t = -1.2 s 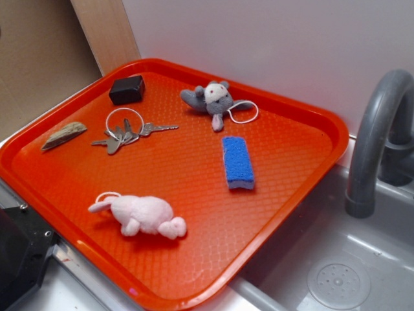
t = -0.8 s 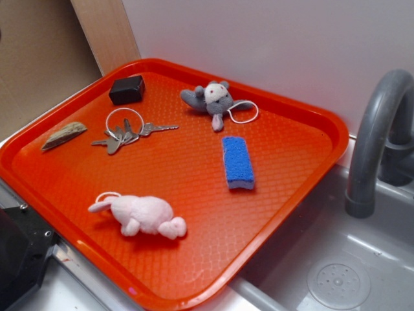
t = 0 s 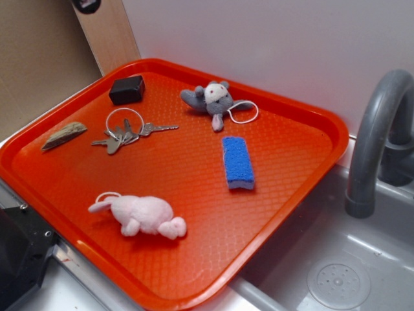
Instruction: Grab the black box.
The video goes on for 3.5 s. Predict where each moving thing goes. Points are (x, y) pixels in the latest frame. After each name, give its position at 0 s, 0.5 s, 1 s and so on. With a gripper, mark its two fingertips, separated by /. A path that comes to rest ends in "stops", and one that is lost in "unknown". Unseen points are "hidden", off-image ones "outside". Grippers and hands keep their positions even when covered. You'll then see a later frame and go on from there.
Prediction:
black box: (127, 90) (127, 90) (127, 90) (124, 88) (119, 85) (106, 83) (106, 44) (96, 8)
robot gripper: (86, 10)/(70, 0) (93, 20)/(75, 0) (99, 53)/(79, 18) (113, 82)/(93, 52) (127, 101)/(109, 79) (119, 96)/(103, 71) (124, 55)/(103, 30) (120, 11)/(94, 3)

